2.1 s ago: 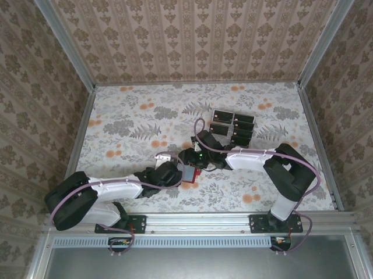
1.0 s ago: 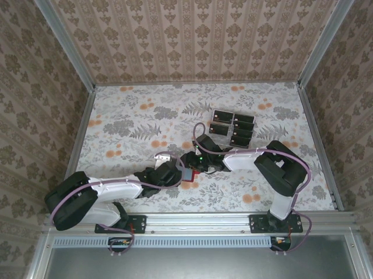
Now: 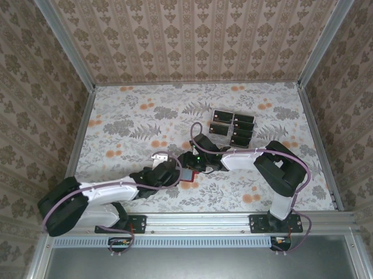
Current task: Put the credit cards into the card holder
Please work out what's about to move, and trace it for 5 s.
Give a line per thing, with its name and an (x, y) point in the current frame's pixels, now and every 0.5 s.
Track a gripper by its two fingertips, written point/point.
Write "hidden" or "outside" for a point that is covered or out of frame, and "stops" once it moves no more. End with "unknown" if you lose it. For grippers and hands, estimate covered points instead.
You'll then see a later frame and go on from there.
red card holder: (179, 170) (179, 170) (179, 170) (179, 170) (180, 169) (183, 168) (186, 166) stops
robot's left gripper: (155, 170)/(175, 172) (142, 164)/(163, 163) (140, 165)/(161, 163) (139, 167)/(160, 164) (139, 167)/(160, 164) (141, 167)/(161, 164) (145, 161)/(165, 158) (149, 160)/(169, 159) stops
robot's right gripper: (178, 164)/(186, 167) (168, 160)/(176, 162) (161, 163)/(169, 165) (167, 162)/(176, 163) (176, 172)/(185, 172) (185, 168)/(193, 168) (212, 127)/(223, 124) (231, 136)/(238, 130) (234, 141)/(240, 135) stops

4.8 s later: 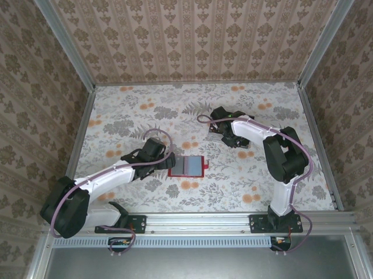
black credit card: (219, 130) (219, 130) (219, 130) (219, 130) (218, 129) (216, 128) (214, 127) hidden (196, 152) (196, 161) (194, 161)
black credit card: (240, 141) (240, 141) (240, 141) (240, 141) (238, 142) (236, 143) (233, 144) (233, 145) hidden (233, 145) (233, 145)
robot's right gripper: (237, 142)/(241, 137) (225, 133)/(231, 127) (215, 123)/(220, 117) (217, 123)/(221, 118) (219, 123)/(221, 121) (219, 123)/(219, 123) (214, 115)/(214, 115) (204, 114)/(204, 114) (200, 154)/(200, 154) (200, 159)/(200, 159) (199, 159)/(199, 159)

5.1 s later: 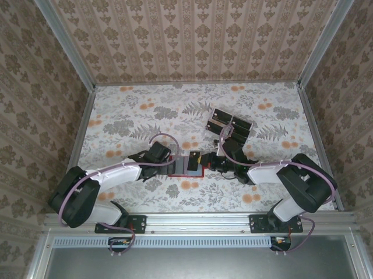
black credit card: (194, 161) (192, 162) (191, 163) (190, 164) (189, 165) (188, 166) (185, 166) (181, 166) stops
robot's left gripper: (150, 164)/(170, 166) (150, 165)/(170, 167) (150, 165)/(170, 166) (149, 166)/(169, 167) (149, 166)/(169, 167) (149, 166)/(169, 167) (149, 166)/(169, 167) (150, 166)/(170, 167) (148, 165)/(168, 165) (144, 164)/(165, 163) (143, 168)/(163, 168)
robot's right gripper: (199, 160)/(199, 160) (197, 161)/(198, 161) (196, 162)/(196, 162) (195, 162)/(196, 162) (195, 165)/(195, 165) (194, 165)/(194, 166) (191, 165)/(191, 165) (186, 165)/(187, 165) (183, 162)/(188, 164) (187, 162)/(188, 162) (188, 167)/(189, 167)

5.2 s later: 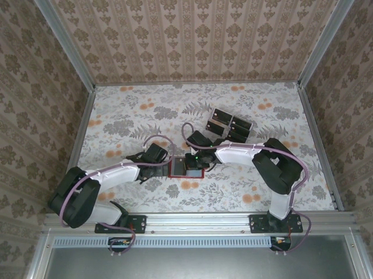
robot's left gripper: (143, 168)/(164, 168) (144, 168)/(164, 168) (144, 168)/(164, 168) (141, 166)/(161, 165) (137, 167)/(157, 164) (138, 167)/(158, 164) (139, 166)/(159, 163) (149, 143)/(168, 136) (156, 132)/(174, 120) (164, 126)/(181, 112) (169, 121)/(186, 107)
robot's right gripper: (187, 167)/(188, 167) (186, 167)/(186, 167) (182, 167)/(183, 167) (181, 167)/(182, 167) (181, 164)/(183, 164) (180, 167)/(181, 167) (177, 166)/(182, 166) (187, 160)/(194, 160) (192, 171)/(200, 171) (190, 172)/(197, 173) (190, 175)/(197, 175)

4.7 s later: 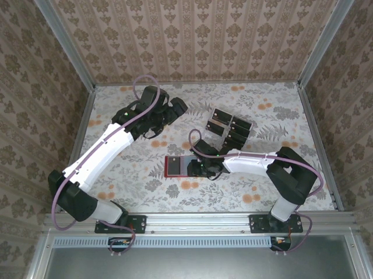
robot's left gripper: (166, 123)/(183, 109) (170, 121)/(187, 107) (172, 120)/(189, 106) (174, 117)/(190, 103) (172, 115)/(188, 102) (164, 115)/(181, 101) (138, 129)/(154, 114) (135, 149)/(152, 138) (148, 162)/(168, 157) (147, 164)/(167, 161) (146, 165)/(166, 162)
robot's right gripper: (190, 173)/(197, 173) (190, 175)/(196, 175) (187, 172)/(194, 173) (184, 171)/(191, 171) (172, 165)/(179, 165) (167, 166)/(174, 167) (162, 163)/(171, 164) (174, 161)/(182, 161) (201, 139)/(209, 139) (225, 142)/(234, 140) (229, 143)/(237, 140)

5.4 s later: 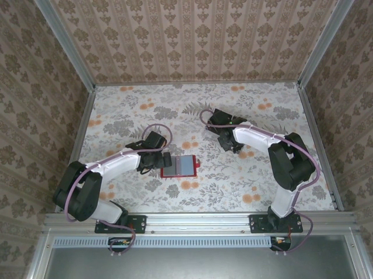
black credit card: (233, 145) (230, 146) (227, 147) (225, 149) (224, 149) (224, 149) (223, 149) (223, 149) (223, 149) (222, 148) (220, 146)
robot's right gripper: (230, 145)/(238, 141) (226, 148)/(233, 144) (222, 148)/(229, 144) (226, 148)/(233, 142) (226, 149)/(232, 144) (225, 148)/(229, 145) (224, 148)/(228, 145) (224, 148)/(230, 143) (226, 148)/(230, 145) (226, 147)/(227, 146) (225, 148)/(226, 147)

